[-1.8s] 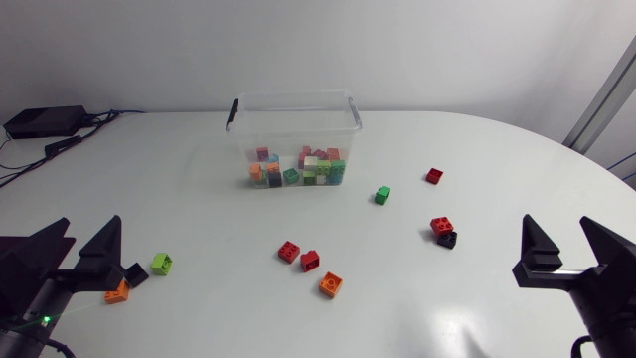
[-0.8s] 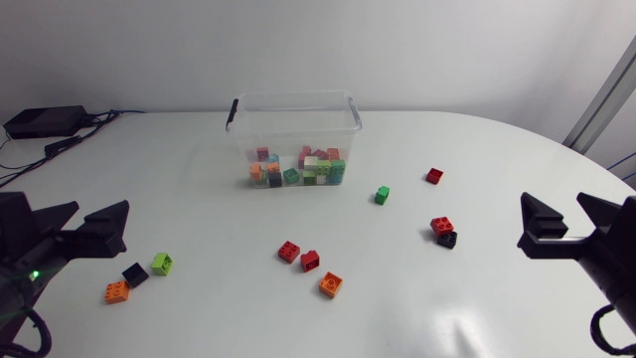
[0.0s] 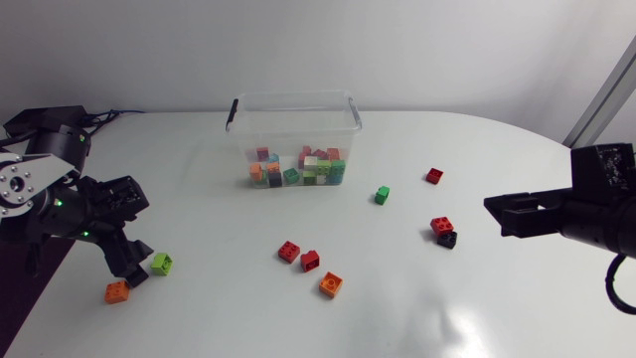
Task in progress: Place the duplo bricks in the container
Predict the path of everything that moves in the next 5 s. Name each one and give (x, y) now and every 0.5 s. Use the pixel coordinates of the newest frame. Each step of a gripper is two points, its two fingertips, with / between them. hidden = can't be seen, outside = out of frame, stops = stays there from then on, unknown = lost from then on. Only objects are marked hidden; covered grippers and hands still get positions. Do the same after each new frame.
lime green duplo brick: (161, 264) (161, 264) (161, 264) (163, 262) (167, 252) (181, 212) (201, 167) (232, 114) (252, 91) (260, 127) (269, 165)
red and black duplo brick stack: (444, 233) (444, 233) (444, 233) (444, 233) (445, 229) (449, 212) (436, 183) (397, 136) (362, 103) (338, 89) (329, 90)
robot's left gripper: (138, 223)/(155, 259) (158, 247)/(150, 283) (166, 260)/(157, 283) (169, 268)/(164, 281) (166, 258)/(161, 271) (173, 231)/(168, 245) (207, 160)/(208, 173) (241, 108)/(247, 118) (251, 83)/(260, 91) (240, 72)/(263, 90) (210, 54)/(239, 82)
robot's right gripper: (477, 209)/(524, 204) (461, 221)/(502, 205) (450, 221)/(484, 208) (439, 235)/(469, 224) (433, 234)/(453, 226) (435, 230)/(446, 225) (428, 177)/(441, 172) (381, 115)/(395, 110) (348, 93)/(361, 88) (329, 81)/(342, 77) (314, 77)/(328, 73)

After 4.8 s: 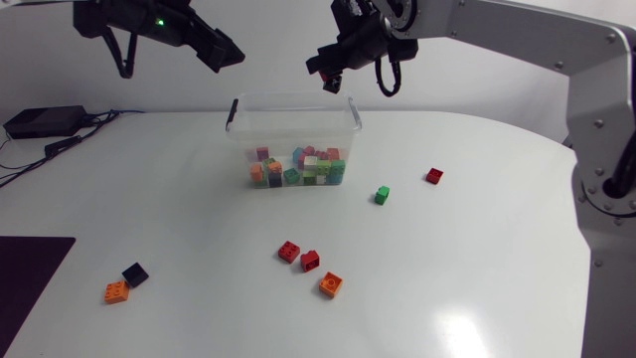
red and black duplo brick stack: (330, 79) (327, 107) (324, 135) (322, 152) stops
red duplo brick: (288, 252) (288, 252) (288, 252) (288, 253) (287, 256) (286, 259) (275, 211) (272, 148) (282, 116) (282, 148) (277, 157)
green duplo brick: (382, 195) (382, 195) (382, 195) (382, 195) (382, 195) (382, 195) (382, 195) (382, 195) (381, 184) (376, 130) (348, 86)
robot's left gripper: (217, 42)/(246, 66) (231, 126)/(248, 161) (275, 197)/(271, 239) (290, 235)/(276, 271) (289, 249)/(279, 269) (284, 258)/(277, 269) (271, 215)/(266, 229) (270, 150)/(270, 163) (278, 104)/(283, 116) (270, 86)/(286, 106) (233, 56)/(263, 79)
robot's right gripper: (320, 76)/(332, 72) (305, 87)/(334, 76) (351, 91)/(386, 75) (397, 160)/(426, 139) (423, 175)/(452, 156) (400, 196)/(421, 179) (376, 199)/(393, 182) (373, 206)/(382, 196) (382, 199)/(388, 193) (375, 135)/(383, 127) (337, 87)/(347, 80)

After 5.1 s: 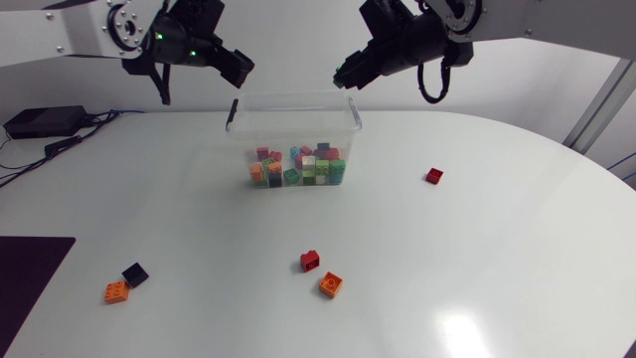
green duplo brick: (341, 78) (322, 130) (310, 162) (309, 162) hidden hidden (309, 162) (309, 162) (309, 162) hidden hidden
robot's left gripper: (224, 48)/(256, 72) (234, 102)/(264, 134) (274, 177)/(293, 216) (286, 238)/(297, 277) (302, 242)/(313, 277) (305, 252)/(310, 267) (295, 237)/(300, 249) (289, 236)/(294, 260) (307, 236)/(300, 277) (315, 243)/(300, 279) (306, 256)/(299, 268)
robot's right gripper: (333, 84)/(343, 78) (307, 110)/(321, 101) (344, 94)/(373, 80) (411, 126)/(441, 113) (441, 155)/(471, 141) (439, 169)/(464, 157) (430, 174)/(451, 163) (426, 187)/(442, 176) (425, 185)/(430, 180) (434, 192)/(440, 186) (428, 187)/(434, 178)

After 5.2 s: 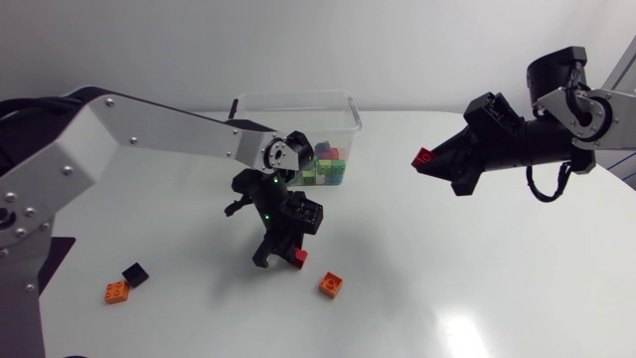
red duplo brick: (297, 258) (275, 224) (262, 140) (257, 180) (228, 223) (171, 260) (152, 263) (152, 263) (152, 263) (153, 262) (156, 257)
red duplo brick: (423, 159) (364, 121) (327, 95) (306, 127) (293, 145) (293, 147) (286, 159) stops
orange duplo brick: (331, 284) (331, 284) (331, 284) (331, 284) (331, 284) (331, 284) (331, 284) (331, 284) (334, 276) (337, 228) (336, 155)
robot's left gripper: (297, 257)/(292, 268) (276, 226)/(272, 238) (262, 143)/(265, 154) (254, 94)/(262, 103) (259, 91)/(270, 99) (205, 154)/(221, 181) (177, 201)/(189, 232) (155, 225)/(166, 256) (145, 235)/(155, 266) (146, 246)/(152, 278) (155, 261)/(157, 274)
robot's right gripper: (413, 174)/(419, 165) (356, 136)/(365, 129) (321, 108)/(330, 102) (303, 119)/(329, 104) (318, 142)/(348, 121) (324, 242)/(347, 208) (329, 285)/(352, 247) (328, 314)/(348, 279) (332, 301)/(339, 288) (337, 246)/(347, 233) (327, 176)/(339, 165)

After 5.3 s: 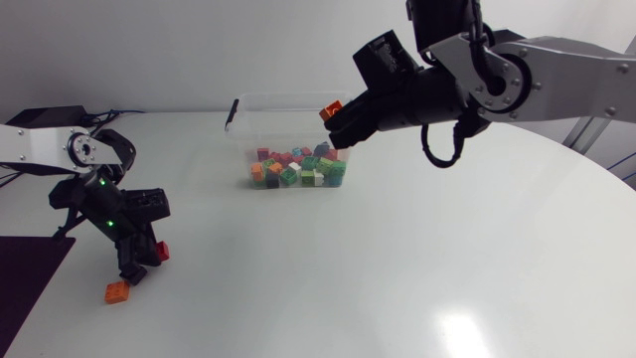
red duplo brick: (159, 252) (190, 178) (221, 105) (247, 93) (263, 128) (263, 156) stops
orange duplo brick: (332, 112) (308, 129) (284, 145) (285, 150) stops
robot's left gripper: (159, 256)/(160, 268) (181, 197)/(184, 210) (220, 114)/(226, 124) (250, 101)/(258, 109) (256, 91)/(269, 102) (217, 84)/(244, 100) (166, 66)/(202, 85) (147, 131)/(181, 152) (132, 190)/(163, 211) (117, 227)/(146, 248) (113, 252)/(142, 275)
robot's right gripper: (325, 131)/(336, 123) (314, 119)/(325, 113) (308, 124)/(335, 107) (348, 99)/(385, 78) (428, 105)/(475, 84) (478, 136)/(529, 120) (488, 163)/(538, 150) (506, 168)/(560, 159) (513, 178)/(572, 168) (519, 202)/(588, 189) (527, 214)/(593, 207)

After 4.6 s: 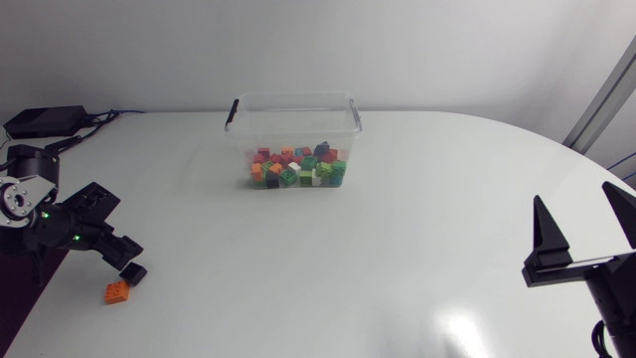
black duplo brick: (133, 273) (133, 273) (134, 262) (136, 250) (137, 238) (205, 148) (254, 89) (270, 122) (271, 154) stops
robot's left gripper: (117, 234)/(146, 255) (114, 256)/(142, 280) (123, 273)/(147, 297) (134, 274)/(145, 284) (136, 241)/(145, 249) (203, 135)/(214, 143) (254, 91)/(265, 96) (264, 98)/(289, 109) (168, 93)/(203, 113) (108, 212)/(127, 244) (116, 266)/(107, 310)
robot's right gripper: (524, 202)/(595, 188) (523, 220)/(586, 215) (526, 226)/(588, 227) stops

